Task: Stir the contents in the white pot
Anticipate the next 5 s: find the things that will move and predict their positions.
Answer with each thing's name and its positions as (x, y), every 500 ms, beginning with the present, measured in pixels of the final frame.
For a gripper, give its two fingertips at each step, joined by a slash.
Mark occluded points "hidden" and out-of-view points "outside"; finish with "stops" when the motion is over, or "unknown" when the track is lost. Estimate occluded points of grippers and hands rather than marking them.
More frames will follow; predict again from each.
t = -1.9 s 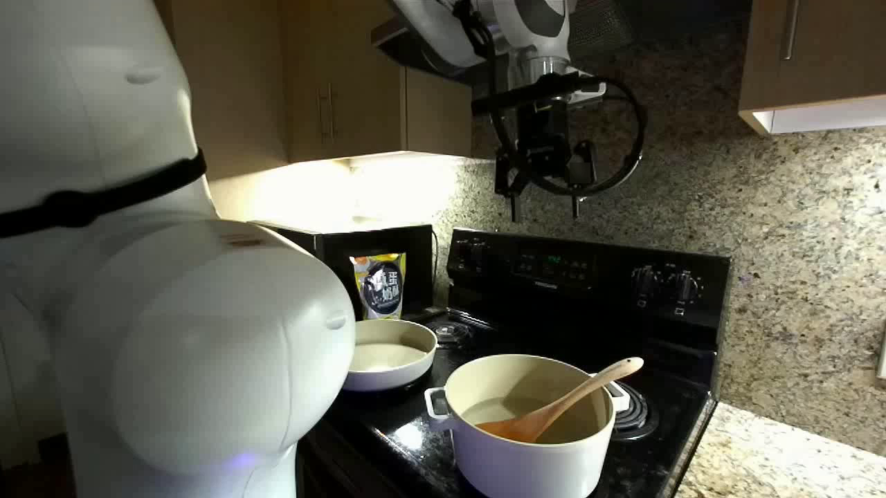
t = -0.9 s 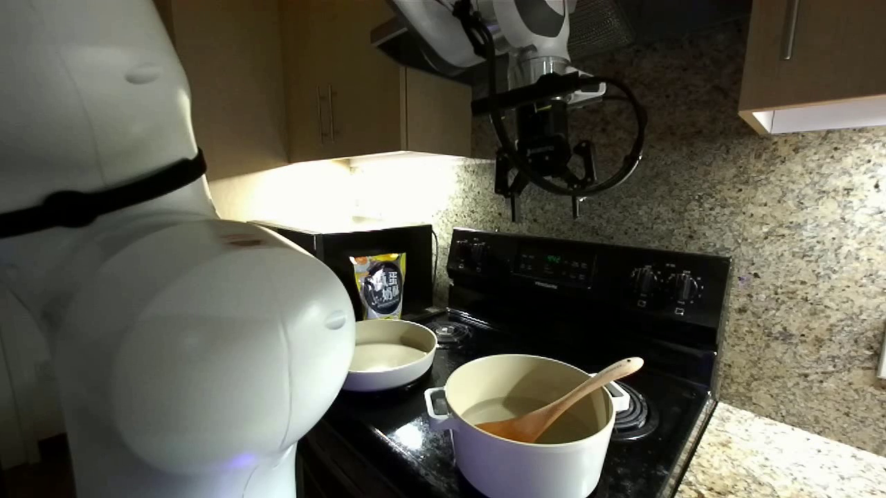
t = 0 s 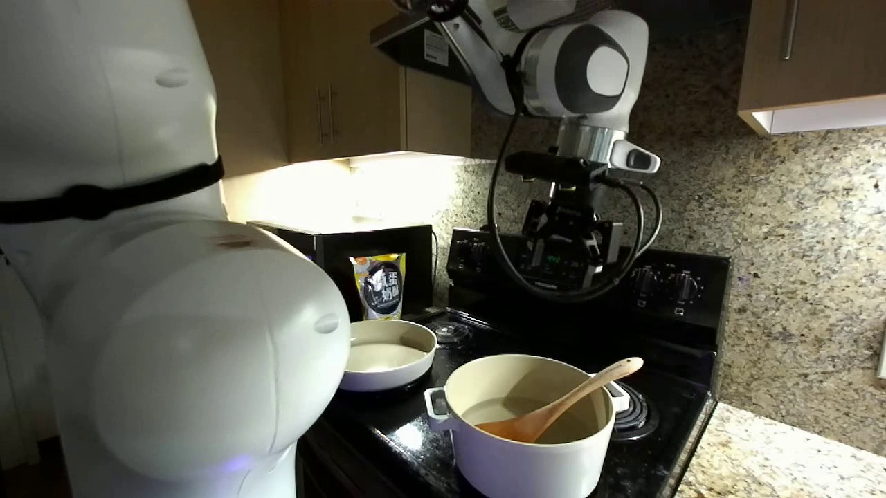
gripper: (582, 286)/(537, 267) (588, 329)/(552, 300) (595, 344)/(560, 313) (614, 371)/(584, 334) (612, 379)/(593, 345) (676, 425)/(657, 387) (671, 410)/(652, 372) (654, 403)/(636, 368) (630, 392)/(623, 376) (627, 384)/(625, 380) (629, 388)/(627, 384)

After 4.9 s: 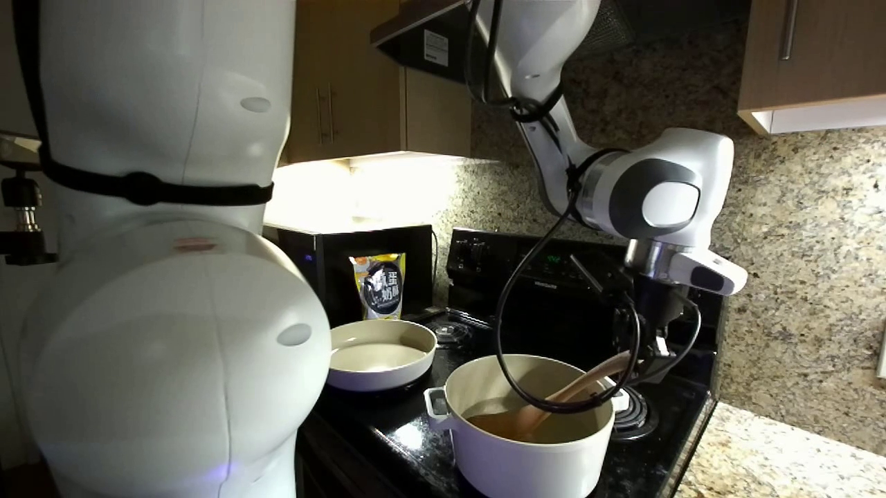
gripper: (629, 388)/(626, 384) (624, 379)/(620, 375) (627, 359)/(624, 355) (617, 356)/(614, 353) (605, 382)/(603, 379) (621, 385)/(609, 369) (628, 390)/(604, 360) (615, 393)/(598, 371) (614, 387)/(607, 379) (617, 390)/(604, 375) (619, 393)/(606, 378)

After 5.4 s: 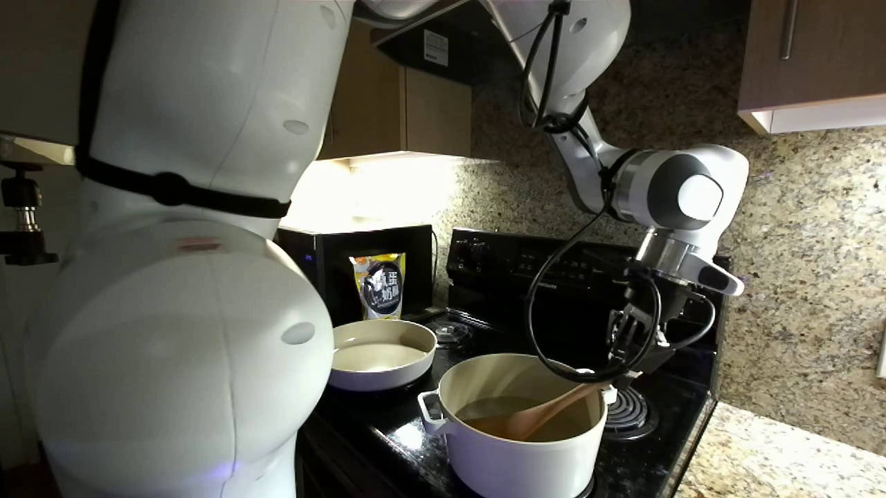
wooden spatula: (543, 411) (547, 409) (562, 405) (578, 405) (561, 407) (550, 405) (544, 404) (543, 402) (548, 396) (556, 389) (577, 389)
gripper: (619, 389)/(612, 381) (626, 384)/(619, 376) (647, 369)/(638, 361) (660, 361)/(650, 354) (632, 365)/(623, 359) (617, 364)/(608, 358) (614, 365)/(606, 358) (619, 361)/(611, 353) (629, 360)/(622, 352) (636, 357)/(629, 347) (647, 361)/(641, 352)

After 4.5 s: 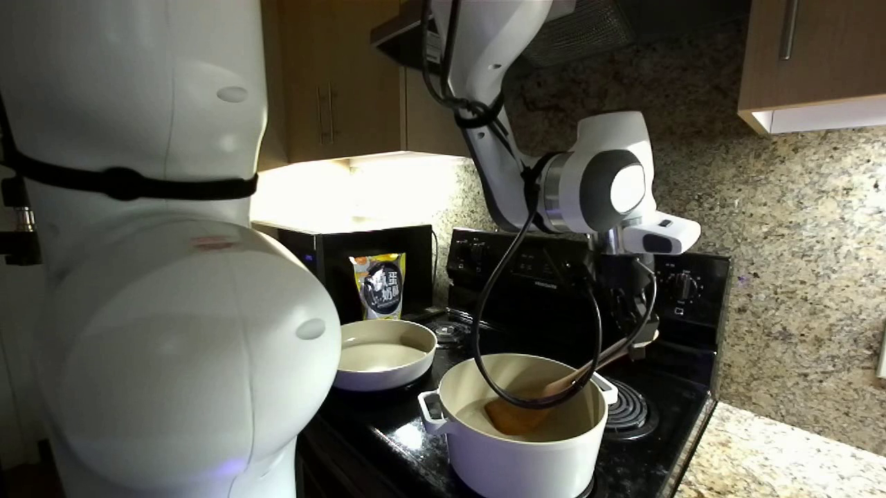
wooden spatula: (556, 389) (579, 389) (589, 386) (581, 379) (571, 373) (567, 378) (562, 385) (544, 390) (553, 395) (573, 391) (573, 387)
gripper: (636, 357)/(630, 348) (647, 361)/(641, 352) (703, 326)/(693, 318) (679, 312)/(667, 306) (653, 301)/(642, 295) (643, 317)/(633, 309) (629, 322)/(619, 315) (611, 335)/(602, 327) (623, 350)/(613, 343) (640, 333)/(629, 327) (641, 318)/(629, 313)

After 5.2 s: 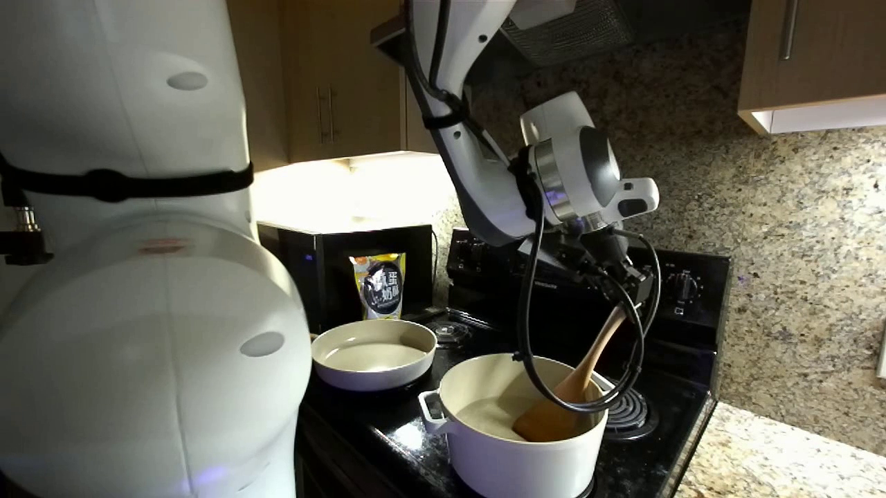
wooden spatula: (573, 386) (553, 386) (549, 395) (555, 395) (556, 393) (555, 392) (548, 396) (541, 399) (536, 398) (536, 393) (544, 387)
gripper: (635, 318)/(623, 312) (615, 328)/(604, 322) (615, 344)/(604, 338) (626, 343)/(615, 337) (633, 335)/(622, 328) (618, 340)/(607, 334) (602, 353)/(592, 347) (608, 369)/(598, 362) (608, 366)/(600, 359) (616, 360)/(609, 352) (624, 356)/(617, 347)

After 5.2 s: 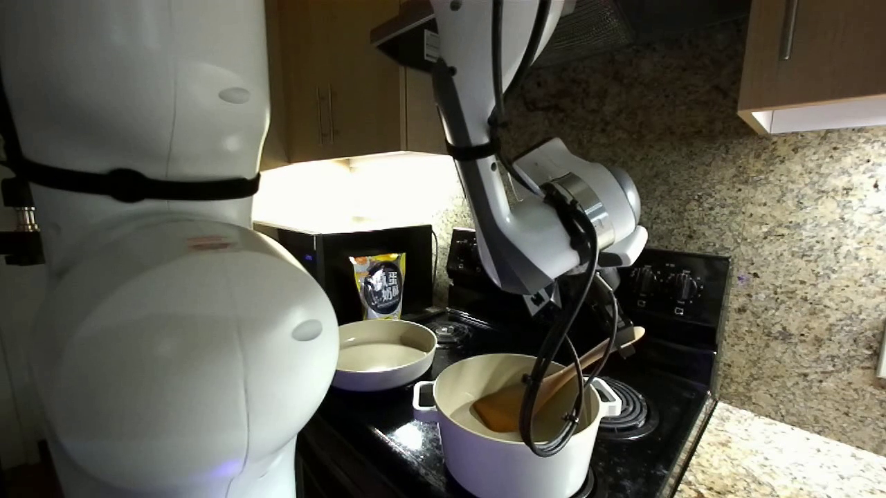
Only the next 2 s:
wooden spatula: (548, 385) (542, 398) (543, 406) (547, 416) (549, 422)
gripper: (628, 353)/(621, 344) (629, 354)/(618, 337) (628, 359)/(608, 326) (620, 383)/(600, 346) (622, 400)/(601, 359)

